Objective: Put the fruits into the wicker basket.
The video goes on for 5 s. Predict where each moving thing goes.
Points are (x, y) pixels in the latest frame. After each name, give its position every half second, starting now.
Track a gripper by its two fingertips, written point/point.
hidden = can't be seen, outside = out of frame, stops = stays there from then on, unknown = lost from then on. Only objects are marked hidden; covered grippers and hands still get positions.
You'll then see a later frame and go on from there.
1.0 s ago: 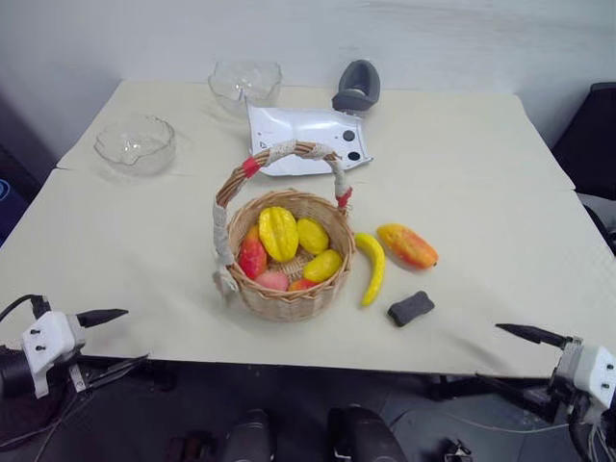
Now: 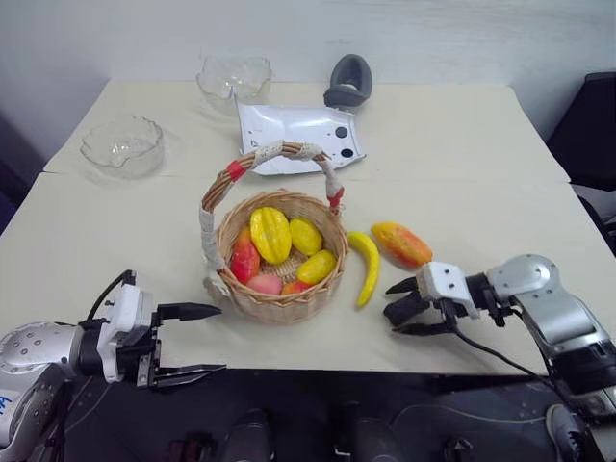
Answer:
dark grey eraser: (407, 308) (462, 292) (527, 256) (520, 255) (520, 255) (519, 255) (518, 254) (517, 253) (510, 248) stops
yellow banana: (368, 266) (368, 266) (362, 264) (356, 263) (350, 261) (353, 265) (371, 279) (389, 293) (332, 293) (231, 270) (231, 270)
orange-yellow mango: (401, 244) (401, 244) (396, 241) (391, 239) (391, 239) (390, 239) (389, 239) (388, 239) (381, 237) hidden hidden
wicker basket: (276, 245) (276, 245) (269, 244) (264, 244) (264, 244) (259, 246) (247, 251) (236, 256) (226, 258) stops
left gripper: (222, 311)/(226, 367) (233, 291)/(244, 349) (255, 260)/(272, 316) (231, 287)/(239, 344) (209, 278)/(220, 333) (200, 273)/(214, 327) (196, 271)/(210, 324) (192, 269)/(207, 321) (171, 282)/(186, 332) (152, 300)/(171, 346) (178, 287)/(196, 338)
right gripper: (385, 293)/(392, 329) (436, 284)/(438, 295) (510, 248)/(504, 254) (441, 262)/(431, 295) (382, 260)/(361, 281) (363, 266)/(341, 280) (385, 276)/(368, 291) (406, 286)/(395, 302) (347, 270)/(338, 290) (242, 222)/(229, 248) (358, 239)/(337, 267)

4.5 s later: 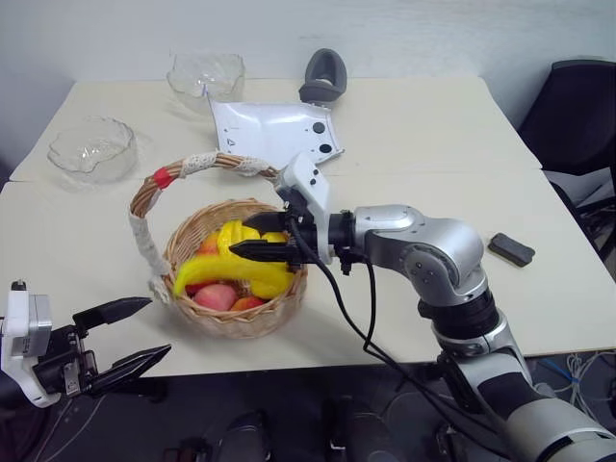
dark grey eraser: (510, 248) (512, 250) (514, 251) hidden hidden hidden (522, 255) hidden (512, 249) hidden (517, 253)
yellow banana: (231, 270) (231, 270) (232, 269) (236, 269) (234, 269) (225, 271) (234, 270) (224, 272) (236, 270) (293, 241) (389, 181)
orange-yellow mango: hidden hidden (386, 238) (390, 239) (386, 237) (314, 262) (252, 278) (238, 287) (246, 284) (294, 255) (379, 190)
wicker basket: (228, 257) (230, 257) (232, 257) (237, 256) (234, 256) (224, 258) (238, 256) (224, 259) (239, 258) (310, 237) (408, 180)
left gripper: (152, 300)/(171, 346) (178, 287)/(196, 338) (204, 274)/(220, 331) (203, 273)/(218, 328) (186, 264)/(203, 319) (175, 274)/(193, 326) (154, 284)/(180, 327) (153, 285)/(180, 329) (166, 284)/(190, 329) (197, 266)/(215, 313) (235, 233)/(248, 279)
right gripper: (242, 222)/(229, 248) (358, 239)/(337, 267) (475, 256)/(445, 285) (403, 208)/(378, 234) (395, 232)/(376, 252) (327, 248)/(321, 290) (270, 236)/(266, 283) (320, 203)/(319, 239) (277, 213)/(280, 234) (352, 211)/(350, 220) (448, 176)/(442, 182)

